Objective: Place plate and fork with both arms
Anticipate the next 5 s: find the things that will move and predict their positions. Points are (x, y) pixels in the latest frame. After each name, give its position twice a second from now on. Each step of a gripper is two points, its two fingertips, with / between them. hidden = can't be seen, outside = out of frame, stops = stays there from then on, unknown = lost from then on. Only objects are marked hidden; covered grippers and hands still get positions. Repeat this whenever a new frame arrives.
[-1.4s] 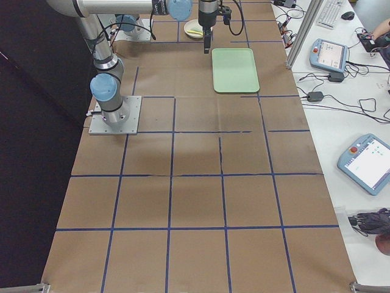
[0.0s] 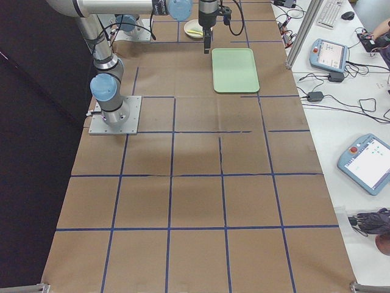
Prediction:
white round plate: (197, 29) (197, 29) (197, 29) (197, 29) (197, 29) (197, 29) (197, 29) (198, 28) (200, 29) (213, 36) (225, 43)
yellow plastic fork: (197, 32) (197, 32) (197, 32) (197, 32) (197, 32) (197, 32) (197, 32) (198, 32) (200, 34) (212, 41) (224, 48)
pale green spoon: (200, 30) (200, 30) (200, 30) (200, 30) (200, 30) (200, 30) (200, 30) (201, 30) (203, 31) (215, 38) (227, 45)
robot's left gripper: outside outside/(192, 1) outside/(192, 5) (197, 6)/(196, 12) (198, 14)/(198, 19) (198, 18)/(198, 22) (198, 21)/(198, 23) (198, 22)/(198, 22) (200, 21)/(200, 22) (204, 23)/(204, 23) (219, 30)/(219, 30)

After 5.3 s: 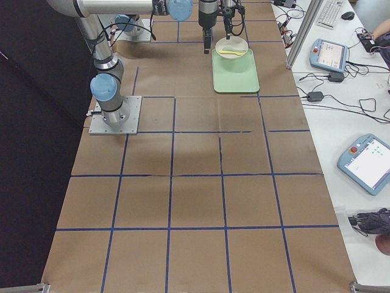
white round plate: (232, 47) (234, 55) (236, 63) stops
yellow plastic fork: (232, 53) (234, 61) (236, 68) stops
pale green spoon: (235, 49) (237, 58) (239, 65) stops
robot's left gripper: (228, 39)/(228, 39) (231, 50)/(231, 51) (232, 55)/(232, 55) (234, 56)/(234, 56) (234, 54)/(235, 55) (226, 28)/(229, 32) outside/(205, 4) outside outside outside outside
robot's right gripper: (206, 41)/(206, 53) (206, 41)/(206, 53) (206, 41)/(206, 53) (206, 41)/(206, 53) (206, 42)/(206, 53) (206, 42)/(206, 53) (206, 41)/(207, 53) (209, 39)/(210, 51) (225, 37)/(225, 49) (239, 35)/(239, 46) (242, 37)/(241, 48)

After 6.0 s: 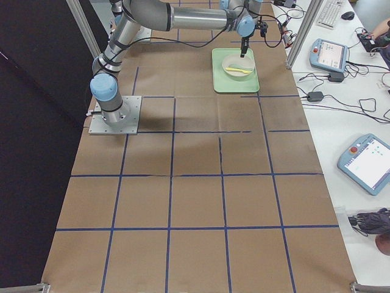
robot's right gripper: (242, 51)/(242, 58) (242, 56)/(242, 62) (242, 61)/(242, 67) (242, 64)/(242, 68) (241, 66)/(241, 71) (241, 67)/(240, 72) (240, 69)/(240, 73) stops

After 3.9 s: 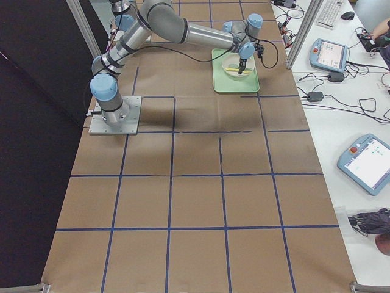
yellow plastic fork: (238, 70) (239, 70) (239, 71) (239, 70) (240, 67) (240, 61) (240, 62) (238, 72) (238, 81) (238, 86) (238, 86)
robot's right gripper: (240, 69)/(240, 74) (239, 70)/(239, 74) (239, 70)/(239, 74) (240, 71)/(240, 72) (242, 67)/(242, 69) (242, 59)/(242, 60) (241, 60)/(241, 62) (239, 72)/(239, 74) (239, 83)/(239, 85) (239, 84)/(240, 86) (241, 81)/(241, 87)

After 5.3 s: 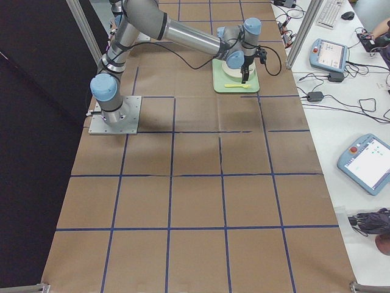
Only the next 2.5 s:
robot's right gripper: (242, 74)/(243, 83) (235, 61)/(237, 73) (219, 44)/(219, 56) (205, 43)/(204, 55) (208, 43)/(207, 55) (212, 42)/(211, 54)

